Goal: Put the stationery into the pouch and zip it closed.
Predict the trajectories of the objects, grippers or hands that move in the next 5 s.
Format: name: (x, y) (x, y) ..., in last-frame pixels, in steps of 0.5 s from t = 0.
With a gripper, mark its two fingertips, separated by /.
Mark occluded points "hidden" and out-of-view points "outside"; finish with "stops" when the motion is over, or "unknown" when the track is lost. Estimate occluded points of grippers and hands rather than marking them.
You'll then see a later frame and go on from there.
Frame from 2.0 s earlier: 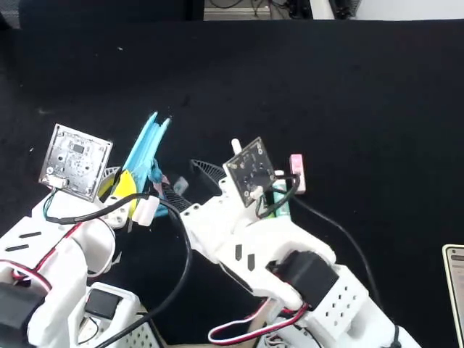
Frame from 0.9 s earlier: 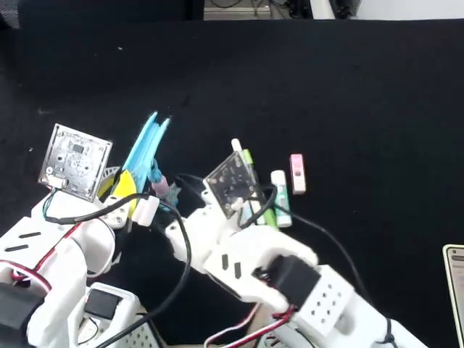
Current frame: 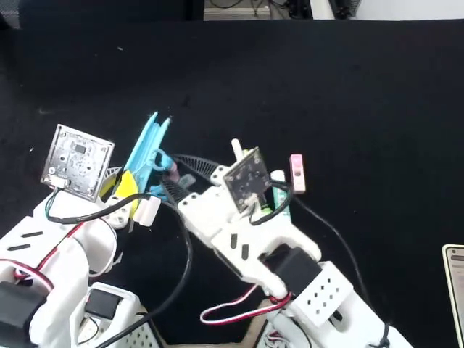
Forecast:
translucent blue zipper pouch: (138, 171) (141, 173) (147, 173) (154, 173) (162, 172) (163, 174) (162, 176) (162, 176) (160, 173) (157, 166) (158, 159)
left gripper: (123, 167)/(129, 171) (125, 167)/(131, 171) (125, 167)/(136, 171) (125, 167)/(143, 173) (124, 167)/(151, 175) (116, 174)/(153, 184) (115, 177)/(156, 185) (119, 179)/(159, 185) (123, 184)/(152, 189) (118, 180)/(137, 184) (102, 169)/(135, 171)
right gripper: (161, 176)/(172, 155) (181, 155)/(193, 134) (195, 144)/(207, 124) (205, 140)/(218, 122) (215, 136)/(228, 120) (213, 136)/(226, 122) (209, 136)/(222, 123) stops

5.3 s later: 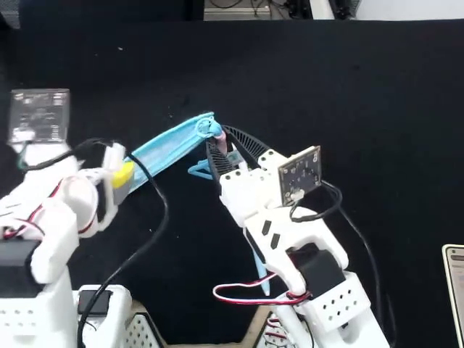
translucent blue zipper pouch: (158, 155) (152, 160) (145, 162) stops
left gripper: (93, 163)/(133, 162) (91, 171)/(122, 172) (92, 164)/(101, 164) (92, 159)/(100, 159) stops
right gripper: (208, 139)/(220, 125) (208, 139)/(220, 125) (207, 139)/(220, 125) (211, 138)/(223, 124) (214, 137)/(227, 123) (217, 136)/(230, 122) (222, 134)/(237, 119) (235, 137)/(264, 121) (258, 145)/(295, 133) (276, 154)/(307, 146) (285, 163)/(312, 159)

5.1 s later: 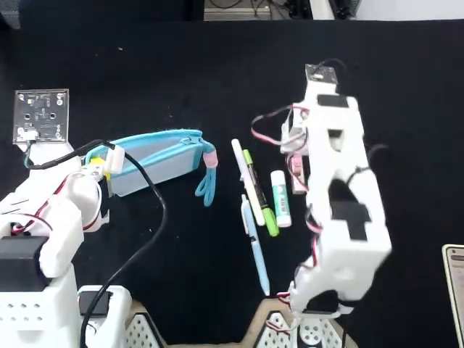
pink eraser: (297, 173) (302, 170) (308, 167) (315, 162) (276, 147) (222, 142) (194, 150) (161, 145) (137, 138) (135, 147) (141, 152)
right gripper: (287, 165)/(313, 161) (293, 161)/(315, 158) (299, 157)/(317, 155) (306, 151)/(323, 149) (261, 136)/(283, 129) (212, 136)/(231, 121) (185, 144)/(202, 127) (149, 142)/(165, 126) (124, 137)/(139, 121) (125, 145)/(149, 118) (205, 119)/(238, 104)

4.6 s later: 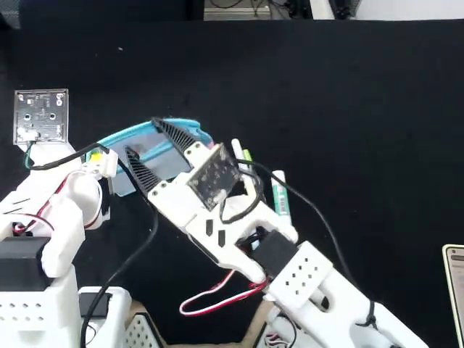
pink eraser: (136, 150) (142, 153) stops
white and green glue stick: (281, 198) (281, 198) (281, 198) (281, 198) (281, 199) (282, 199) (292, 178) (273, 164) (235, 163) (194, 155) (169, 167)
right gripper: (127, 147)/(152, 118) (224, 112)/(259, 101) (264, 140)/(299, 135) (268, 183)/(296, 179) (272, 186)/(289, 184) (273, 185)/(289, 183) (283, 157)/(300, 156) (262, 134)/(283, 128) (223, 152)/(243, 138) (182, 152)/(199, 133) (157, 168)/(174, 146)

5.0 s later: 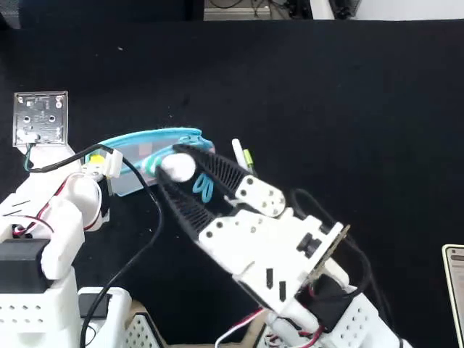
white and green glue stick: (169, 167) (154, 167) (146, 159) stops
right gripper: (157, 168)/(174, 146) (140, 167)/(155, 146) (132, 159)/(147, 138) (135, 156)/(153, 133) (137, 153)/(160, 127) (140, 151)/(166, 122) (199, 148)/(228, 129) (258, 144)/(289, 136) (246, 191)/(269, 182) (254, 186)/(273, 181) (253, 182)/(271, 176)

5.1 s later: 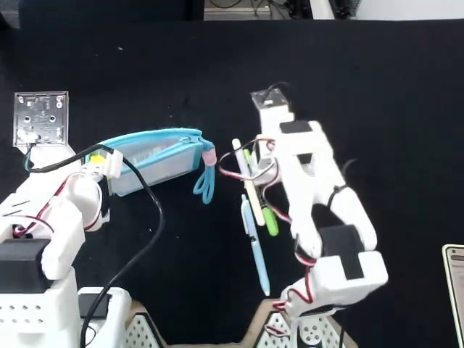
green and black highlighter: (260, 193) (261, 193) (270, 194) (295, 193) (294, 169) (295, 158) (298, 166) (301, 174) (249, 151) (193, 154) (205, 150)
right gripper: (253, 181)/(270, 175) (254, 183)/(266, 180) (262, 183)/(272, 180) (286, 177)/(297, 174) (286, 160)/(298, 158) (287, 149)/(299, 147) (289, 147)/(302, 143) (291, 144)/(305, 140) (254, 141)/(273, 127) (201, 146)/(215, 134) (220, 147)/(236, 134)

